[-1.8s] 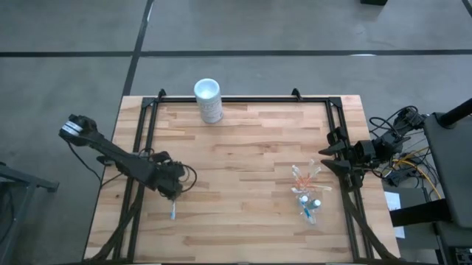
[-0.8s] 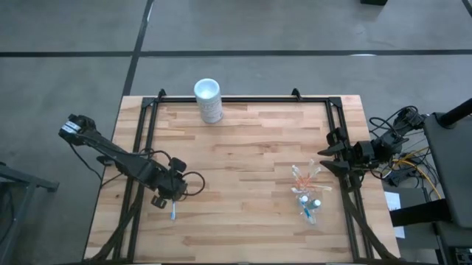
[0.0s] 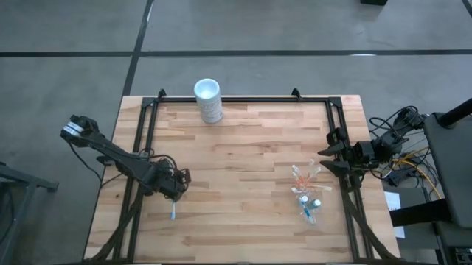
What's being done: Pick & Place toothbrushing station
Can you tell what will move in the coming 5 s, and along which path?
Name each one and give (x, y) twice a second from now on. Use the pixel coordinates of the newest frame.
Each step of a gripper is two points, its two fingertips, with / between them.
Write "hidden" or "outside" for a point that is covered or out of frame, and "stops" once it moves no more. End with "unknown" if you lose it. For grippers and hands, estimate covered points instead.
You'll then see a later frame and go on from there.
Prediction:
blue and white toothbrush: (174, 199) (174, 199) (174, 199) (174, 199) (176, 198) (178, 198) (181, 197) stops

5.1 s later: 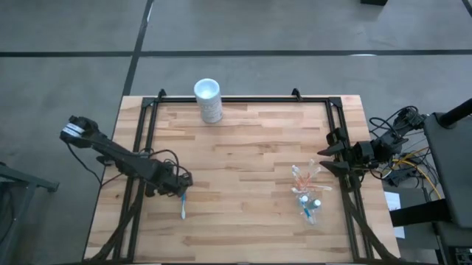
blue and white toothbrush: (184, 197) (184, 197) (184, 197) (184, 197) (184, 197) (187, 196) (192, 192) (194, 189) stops
robot's left gripper: (173, 190)/(181, 188) (178, 186)/(186, 185) (179, 187)/(188, 186) (181, 187)/(186, 186) (184, 186)/(185, 186) (184, 186)/(184, 186) (194, 177)/(194, 177) (194, 176)/(194, 176) (191, 175)/(191, 175) (190, 191)/(190, 191) (189, 197)/(189, 197)

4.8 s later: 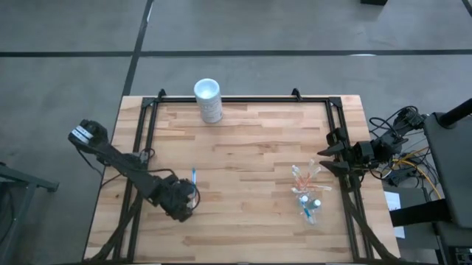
blue and white toothbrush: (194, 189) (197, 188) (201, 186) (207, 182) (216, 174) (222, 169) stops
robot's left gripper: (190, 201)/(190, 201) (193, 200)/(193, 200) (201, 197)/(201, 197) (213, 189)/(213, 189) (226, 178)/(226, 178) (238, 171)/(238, 171) (231, 167)/(231, 167) (226, 157)/(226, 158) (205, 166)/(205, 167) (193, 169)/(193, 169) (192, 169)/(192, 169)

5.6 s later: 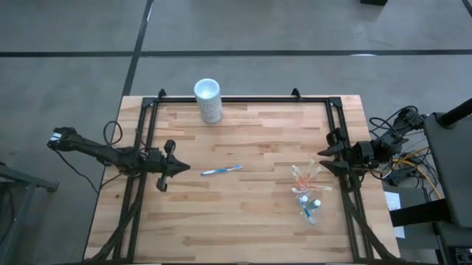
robot's right gripper: (319, 162)/(318, 155) (319, 162)/(318, 155) (319, 154)/(318, 147) (300, 145)/(301, 139) (268, 155)/(270, 149) (249, 149)/(251, 144) (242, 157)/(243, 152) (239, 156)/(240, 151) (237, 165)/(239, 158) (237, 166)/(239, 159) (236, 163)/(236, 156)

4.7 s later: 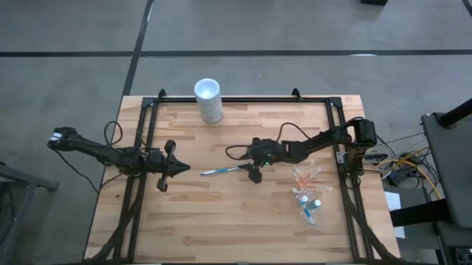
blue and white toothbrush: (221, 170) (221, 170) (221, 170) (221, 170) (221, 168) (225, 163) (231, 158) (246, 151) (261, 144) (275, 145) (286, 159)
robot's right gripper: (239, 166)/(240, 159) (237, 165)/(237, 158) (238, 170)/(236, 163) (238, 169)/(236, 163) (237, 166)/(237, 165) (238, 163)/(238, 162) (243, 156)/(243, 155) (259, 147)/(259, 146) (277, 145)/(277, 144) (291, 135)/(291, 134) (308, 151)/(308, 150)

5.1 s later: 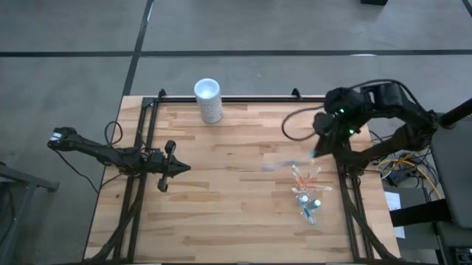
blue and white toothbrush: (288, 162) (313, 188) (331, 203) (330, 203) (330, 204) (326, 207) (323, 208) (320, 209) stops
robot's right gripper: (313, 155)/(313, 154) (337, 178)/(336, 177) (355, 190)/(354, 189) (354, 192)/(354, 192) (351, 195)/(352, 194) (344, 197)/(345, 197) (337, 201)/(338, 200) (333, 202)/(334, 201) (329, 204)/(333, 202) (330, 204)/(335, 200) (332, 193)/(337, 188)

